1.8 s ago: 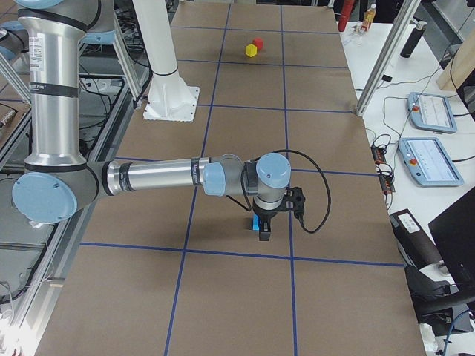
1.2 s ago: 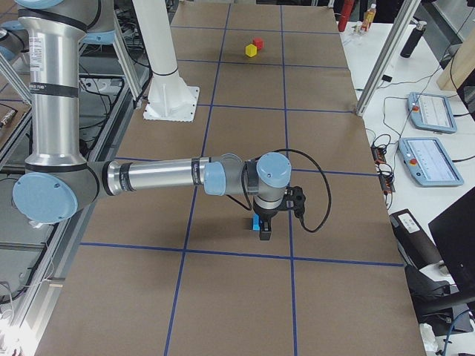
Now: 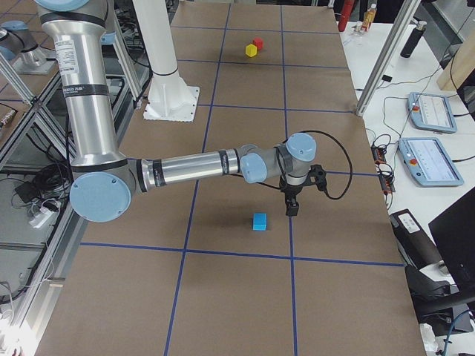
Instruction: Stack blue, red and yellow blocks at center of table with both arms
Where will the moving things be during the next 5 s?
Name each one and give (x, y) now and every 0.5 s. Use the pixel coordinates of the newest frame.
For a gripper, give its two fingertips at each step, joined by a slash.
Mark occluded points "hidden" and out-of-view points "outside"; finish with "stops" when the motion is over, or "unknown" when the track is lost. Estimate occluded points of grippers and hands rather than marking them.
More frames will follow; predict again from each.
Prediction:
blue block: (259, 222) (259, 222) (259, 222) (259, 221) (260, 218) (261, 216) (265, 193) (273, 145) (272, 117) (270, 99) (268, 102)
robot's right gripper: (283, 193)/(288, 215) (281, 200)/(284, 221) (275, 206)/(278, 226) (268, 211)/(271, 231) (259, 212)/(261, 232) (256, 212)/(257, 225) (260, 195)/(261, 206) (271, 140)/(272, 149) (267, 103)/(268, 110) (267, 95)/(267, 101) (265, 98)/(264, 104)

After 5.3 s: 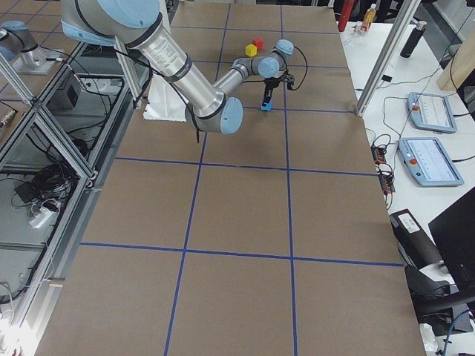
robot's left gripper: outside outside outside (272, 7)/(273, 12) (268, 18)/(273, 24) (260, 31)/(265, 37) (256, 35)/(261, 42) stops
robot's right gripper: (264, 100)/(263, 106) (263, 100)/(262, 107) (268, 91)/(266, 103) (285, 94)/(283, 107) (294, 114)/(295, 129) (296, 123)/(299, 140) stops

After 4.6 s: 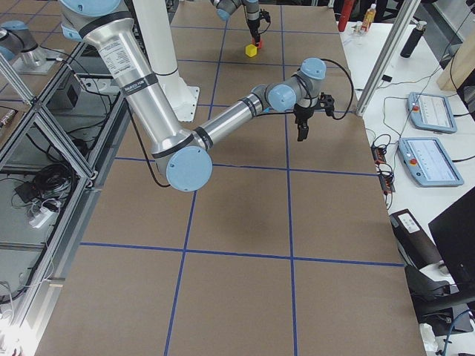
red block: (258, 44) (260, 53) (263, 62) (266, 75) (269, 87) (270, 90) (269, 94) stops
robot's left gripper: (254, 41)/(257, 46) (257, 38)/(259, 42) (263, 51)/(263, 57) (264, 74)/(264, 80) (268, 84)/(267, 90) (269, 87)/(267, 93) (268, 92)/(267, 99) (267, 93)/(266, 99) (266, 93)/(265, 100) (266, 93)/(265, 100) (267, 88)/(265, 98)
robot's right gripper: (297, 124)/(300, 140) (295, 125)/(298, 142) (292, 129)/(295, 146) (291, 146)/(294, 164) (287, 182)/(290, 204) (277, 202)/(282, 225) stops

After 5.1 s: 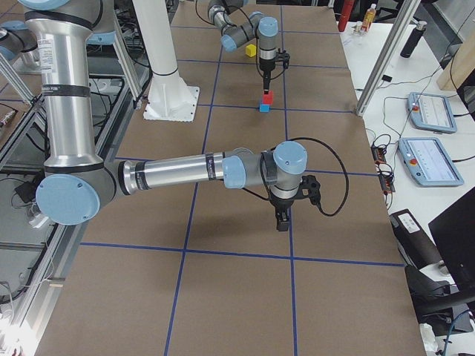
robot's left gripper: (267, 83)/(266, 94) (263, 49)/(260, 58) (251, 27)/(250, 37) (255, 32)/(249, 40) (256, 35)/(247, 42) (258, 38)/(249, 46) (258, 41)/(249, 48) (258, 42)/(249, 49) (257, 44)/(249, 51) (255, 47)/(250, 51) (254, 42)/(250, 46)

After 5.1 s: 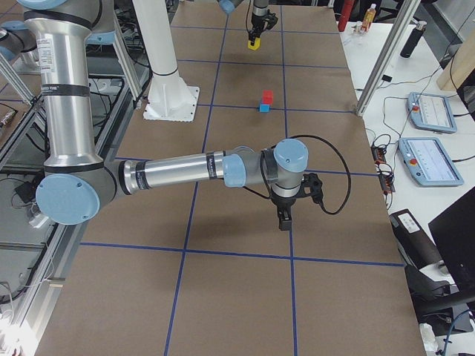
yellow block: (254, 43) (263, 52) (271, 61) (269, 72) (267, 83) (268, 86) stops
robot's left gripper: (257, 41)/(252, 45) (264, 41)/(261, 47) (273, 57)/(271, 64) (272, 75)/(271, 81) (269, 80)/(268, 87) (269, 82)/(269, 88) (270, 83)/(270, 89) (270, 83)/(269, 90) (271, 77)/(270, 88) (269, 42)/(266, 51) (274, 2)/(270, 11)
robot's right gripper: (278, 203)/(282, 227) (277, 206)/(282, 230) (274, 210)/(281, 234) (272, 212)/(279, 237) (272, 212)/(279, 237) (272, 212)/(280, 237) (273, 212)/(280, 237) (272, 213)/(279, 238) (273, 212)/(280, 237) (270, 215)/(277, 240) (267, 218)/(273, 244)

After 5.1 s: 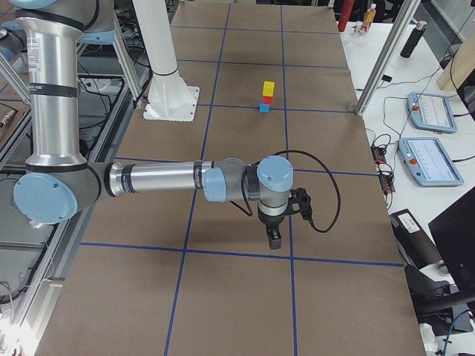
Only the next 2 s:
robot's right gripper: (267, 219)/(273, 244) (267, 217)/(272, 242) (264, 216)/(269, 242) (264, 218)/(269, 243) (253, 229)/(256, 255)

